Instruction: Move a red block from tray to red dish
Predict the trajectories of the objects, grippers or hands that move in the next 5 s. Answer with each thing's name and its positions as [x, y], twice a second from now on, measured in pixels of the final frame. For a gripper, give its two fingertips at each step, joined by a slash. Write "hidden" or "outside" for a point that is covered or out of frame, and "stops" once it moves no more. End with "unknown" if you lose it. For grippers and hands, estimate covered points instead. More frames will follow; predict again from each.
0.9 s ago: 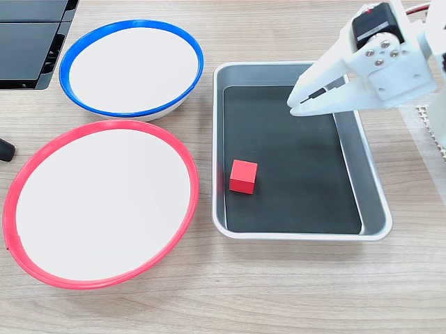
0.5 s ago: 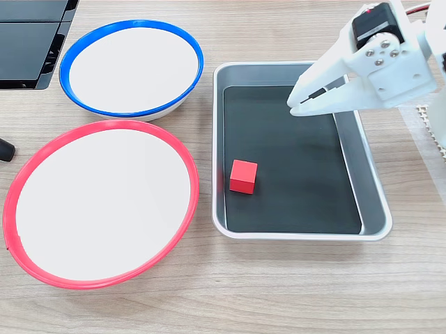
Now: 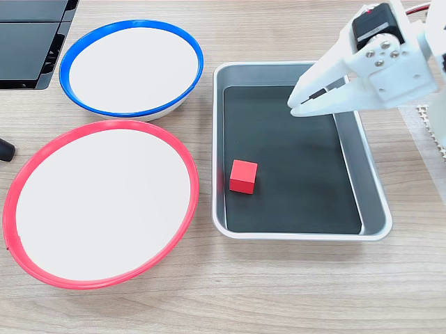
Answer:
red block: [243, 177] [243, 177] [243, 177] [243, 177] [245, 171] [249, 161] [225, 163] [167, 175] [118, 188] [111, 193] [110, 194]
gripper: [300, 91]/[300, 91] [293, 63]/[293, 63] [234, 111]/[228, 142] [244, 150]/[249, 184] [236, 161]/[239, 189] [238, 159]/[240, 175] [249, 141]/[249, 150] [141, 148]/[135, 157] [125, 189]/[121, 199] [105, 161]/[70, 208] outside

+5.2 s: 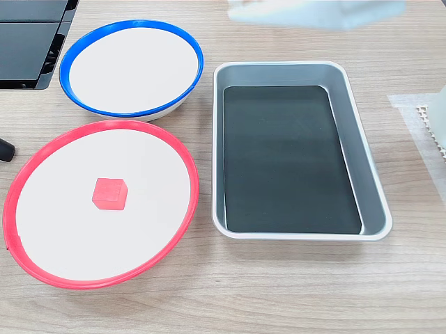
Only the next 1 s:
gripper: outside [297, 91]/[297, 91] [300, 95]/[300, 95]

